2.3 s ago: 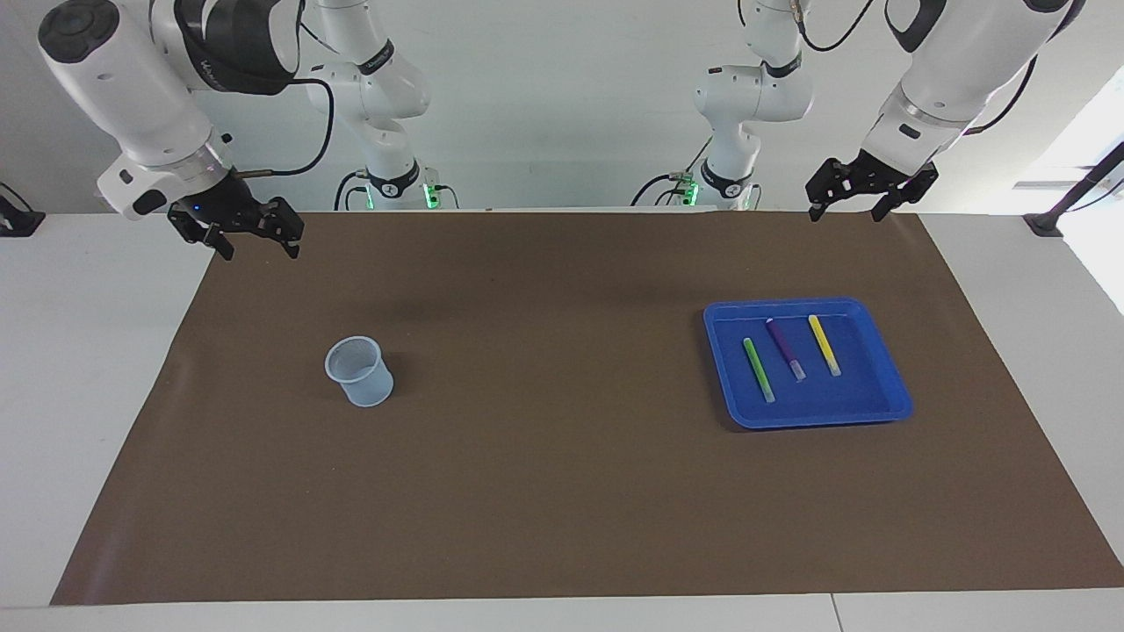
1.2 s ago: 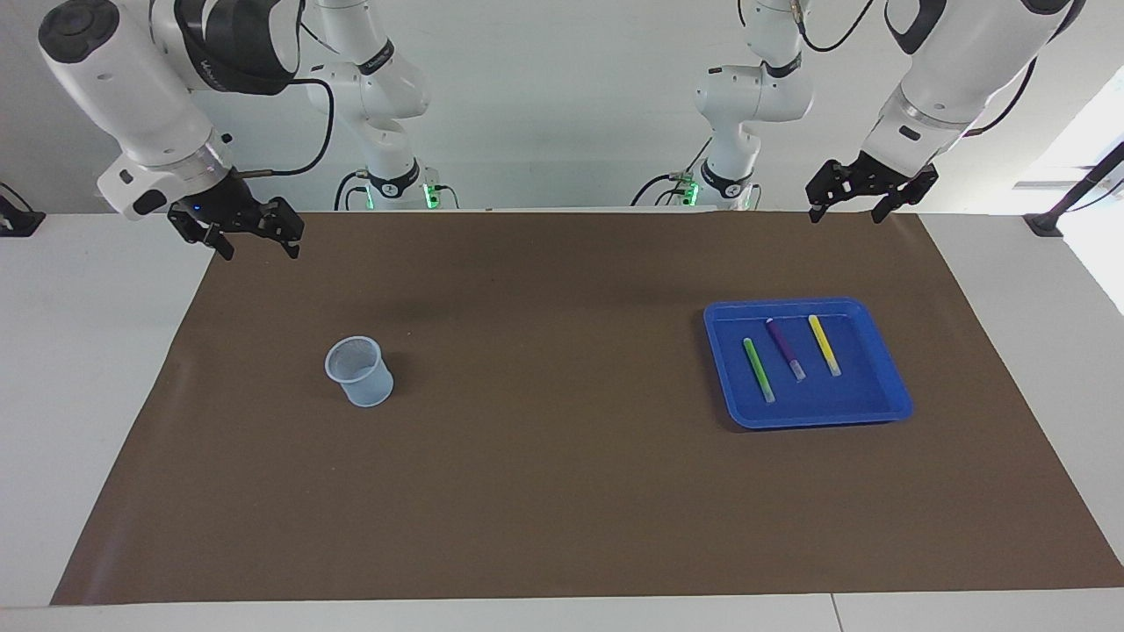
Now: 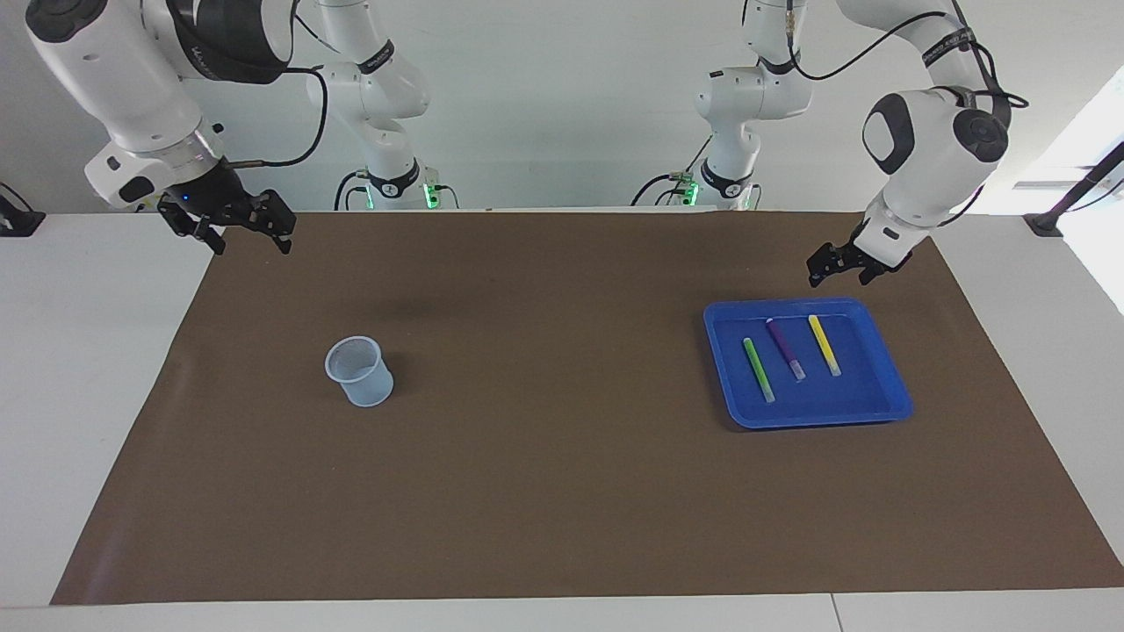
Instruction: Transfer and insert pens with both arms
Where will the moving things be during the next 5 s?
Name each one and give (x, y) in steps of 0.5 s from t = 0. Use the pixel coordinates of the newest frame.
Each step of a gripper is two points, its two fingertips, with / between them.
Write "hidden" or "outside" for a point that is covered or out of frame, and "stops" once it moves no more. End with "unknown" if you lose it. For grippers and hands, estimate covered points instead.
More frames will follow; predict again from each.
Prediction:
yellow pen: (824, 344) (824, 344) (824, 344) (824, 344) (823, 344) (825, 344) (830, 339) (808, 312) (708, 269) (621, 254) (567, 251)
robot's left gripper: (815, 282)/(862, 279) (812, 331)/(855, 332) (806, 347)/(844, 349) (809, 349)/(840, 350) (819, 350)/(827, 351) (820, 351)/(828, 351) (829, 347)/(838, 347) (811, 318)/(820, 317) (698, 275)/(704, 270) (619, 265)/(621, 258) (570, 262)/(570, 254)
robot's right gripper: (223, 250)/(284, 249) (221, 250)/(282, 249) (225, 250)/(287, 249) (250, 253)/(309, 247) (269, 254)/(324, 246) (297, 252)/(347, 240) (344, 251)/(387, 234) (382, 245)/(418, 221) (426, 229)/(453, 204) (469, 228)/(499, 205) (494, 229)/(527, 205)

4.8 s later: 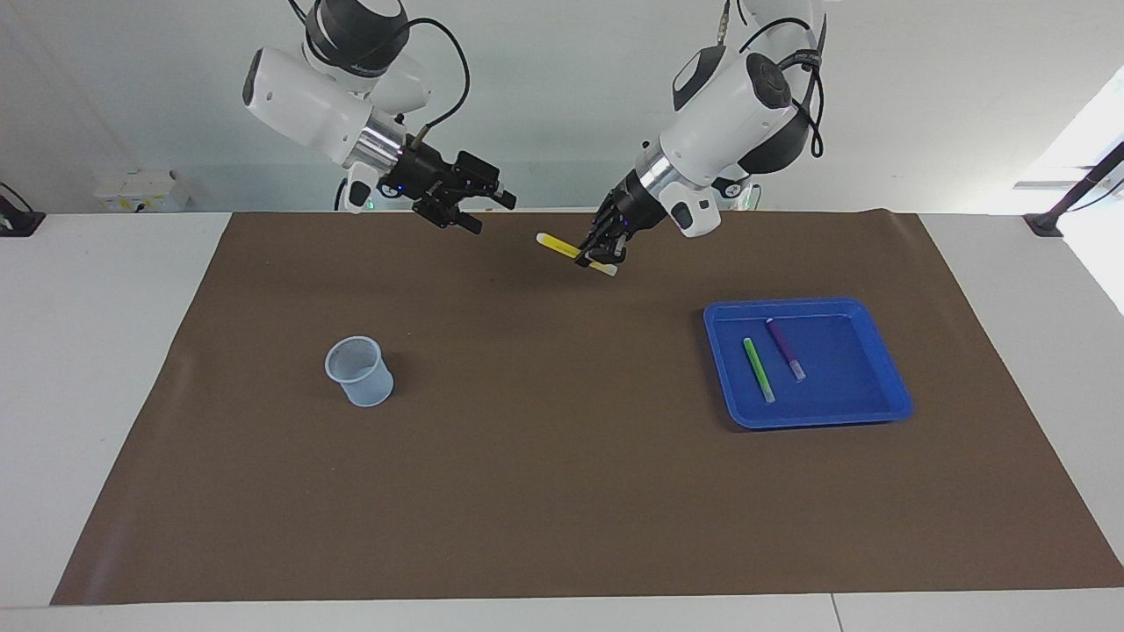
yellow pen: (576, 255) (554, 247) (546, 242) (543, 241) (543, 241) (541, 241) (533, 244) (441, 270) (356, 308) (338, 337) (349, 353)
robot's left gripper: (579, 264)/(579, 257) (557, 257)/(556, 249) (552, 254)/(550, 246) (546, 251)/(545, 243) (546, 250)/(545, 242) (545, 250)/(544, 242) (550, 255)/(544, 223) (596, 283)/(584, 240) (659, 299)/(659, 261) (734, 302)/(748, 274) (775, 312)/(814, 299)
robot's right gripper: (483, 228)/(515, 205) (496, 237)/(527, 216) (503, 239)/(532, 221) (510, 237)/(535, 221) (516, 237)/(533, 226) (521, 236)/(527, 232) (518, 238)/(524, 234) (412, 267)/(421, 263) (336, 302)/(346, 297) (328, 337)/(338, 333) (332, 342)/(342, 338)

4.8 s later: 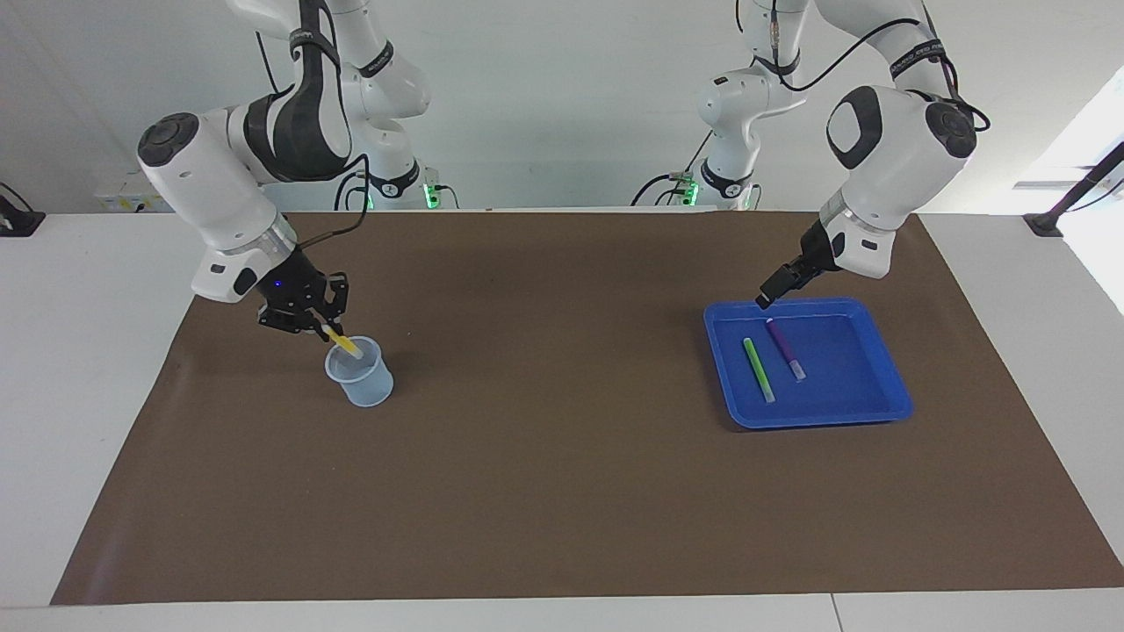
yellow pen: (344, 344) (357, 366) (364, 379) stops
purple pen: (785, 349) (785, 349) (785, 349) (785, 349) (785, 349) (784, 349) (778, 333) (770, 312) (720, 292) (639, 271) (568, 251)
robot's left gripper: (763, 305)/(795, 286) (786, 328)/(831, 320) (774, 349)/(817, 344) (771, 354)/(808, 350) (770, 357)/(801, 354) (783, 357)/(790, 357) (793, 354)/(800, 353) (795, 328)/(803, 326) (709, 297)/(713, 292) (624, 274)/(625, 266) (573, 262)/(572, 254)
robot's right gripper: (329, 338)/(339, 333) (322, 344)/(344, 334) (299, 340)/(354, 317) (368, 320)/(417, 299) (429, 303)/(469, 284) (457, 295)/(492, 278) (468, 287)/(502, 268) (505, 266)/(541, 249) (501, 266)/(536, 250) (504, 256)/(539, 240) (534, 246)/(570, 226)

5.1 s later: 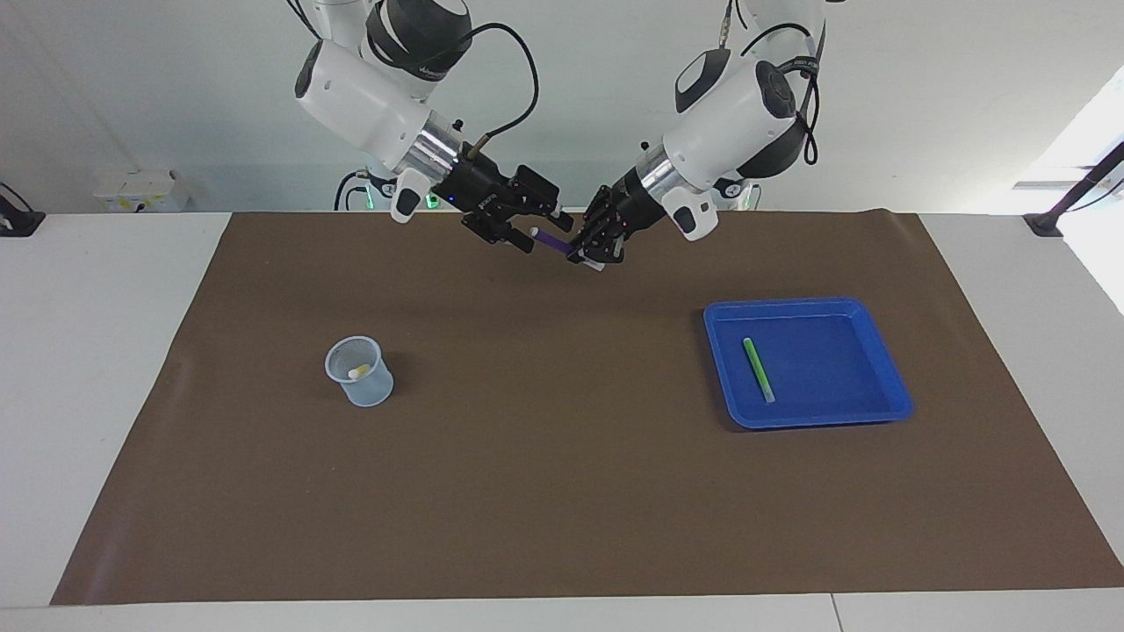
purple pen: (567, 249) (567, 249) (567, 249) (567, 249) (567, 249) (544, 260) (402, 294) (342, 328) (342, 338) (354, 359) (355, 360)
robot's left gripper: (572, 261)/(571, 253) (572, 261)/(572, 253) (572, 261)/(571, 253) (572, 261)/(571, 253) (572, 261)/(571, 253) (577, 269)/(574, 234) (653, 292)/(655, 251) (726, 306)/(744, 279) (753, 317)/(793, 307) (744, 351)/(787, 349) (741, 363)/(781, 364)
robot's right gripper: (533, 247)/(569, 227) (531, 250)/(570, 231) (535, 243)/(567, 228) (535, 245)/(563, 232) (546, 242)/(555, 238) (530, 251)/(539, 247) (384, 287)/(394, 282) (329, 325)/(341, 320) (325, 332)/(336, 327) (319, 334)/(351, 320) (360, 316)/(408, 290)

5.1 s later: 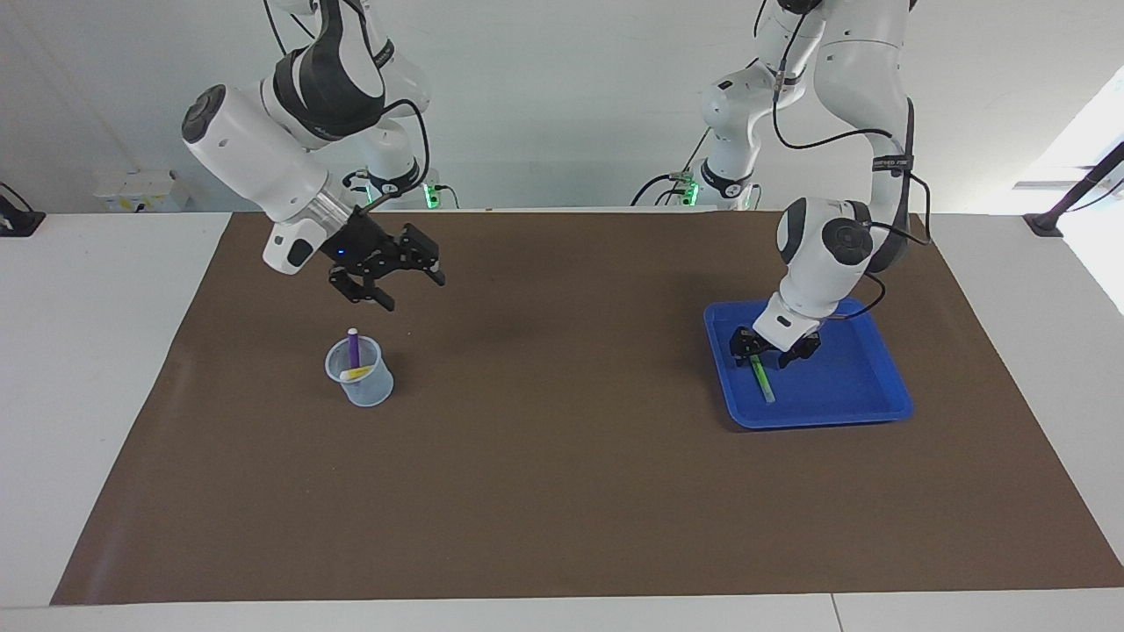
green pen: (759, 370) (760, 370) (766, 368) (774, 363) (768, 324) (690, 292) (641, 275) (610, 265) (602, 260) (602, 261) (584, 263)
robot's left gripper: (741, 365)/(780, 366) (744, 368)/(773, 369) (756, 370)/(764, 371) (768, 363)/(776, 363) (768, 324)/(776, 323) (682, 295)/(687, 289) (629, 281)/(630, 273) (603, 271)/(603, 264) (597, 267)/(597, 260) (598, 268)/(598, 261) (601, 275)/(600, 249)
robot's right gripper: (392, 307)/(438, 283) (445, 285)/(482, 264) (473, 269)/(504, 253) (490, 266)/(522, 250) (509, 259)/(543, 241) (514, 254)/(549, 236) (549, 253)/(587, 231) (561, 254)/(595, 235) (575, 254)/(597, 241) (579, 255)/(587, 251) (576, 256)/(584, 252)

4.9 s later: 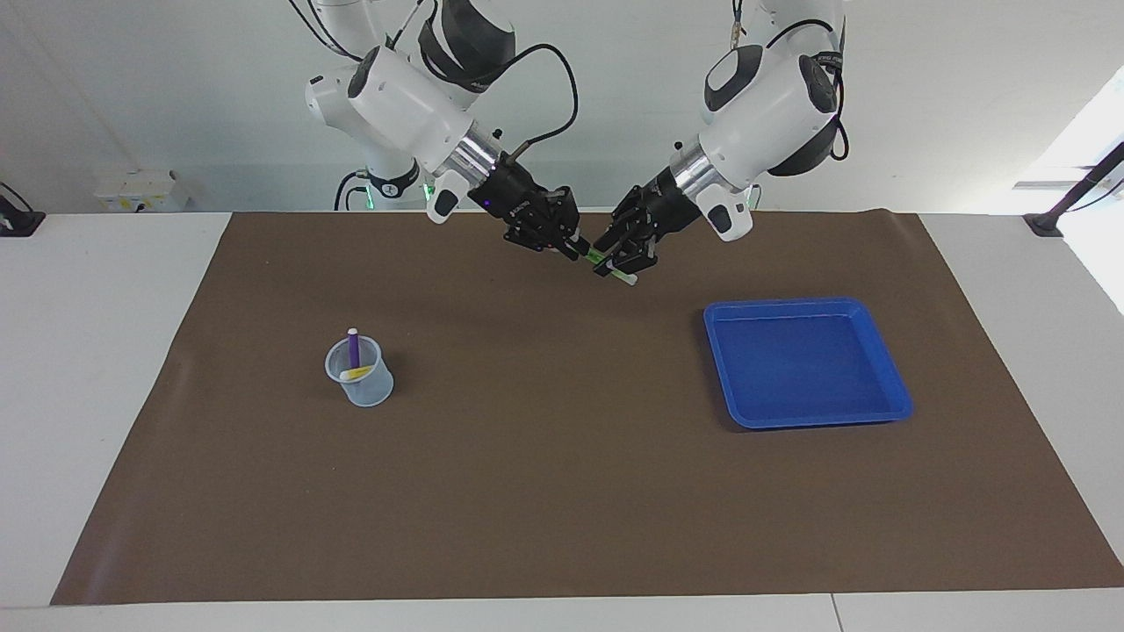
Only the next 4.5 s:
green pen: (601, 260) (463, 284) (366, 316) (351, 339) (357, 360) (362, 372) stops
robot's left gripper: (599, 274)/(598, 252) (646, 289)/(649, 250) (719, 285)/(746, 259) (766, 256)/(811, 238) (785, 226)/(840, 213) (823, 172)/(885, 170) (813, 177)/(874, 177) (811, 224)/(871, 224) stops
robot's right gripper: (578, 256)/(586, 251) (465, 274)/(475, 270) (337, 313)/(349, 309) (335, 335)/(346, 331) (334, 341)/(346, 336) (297, 334)/(351, 314) (244, 255)/(309, 242) (210, 230)/(276, 227) (190, 229)/(254, 229) (194, 229)/(259, 229)

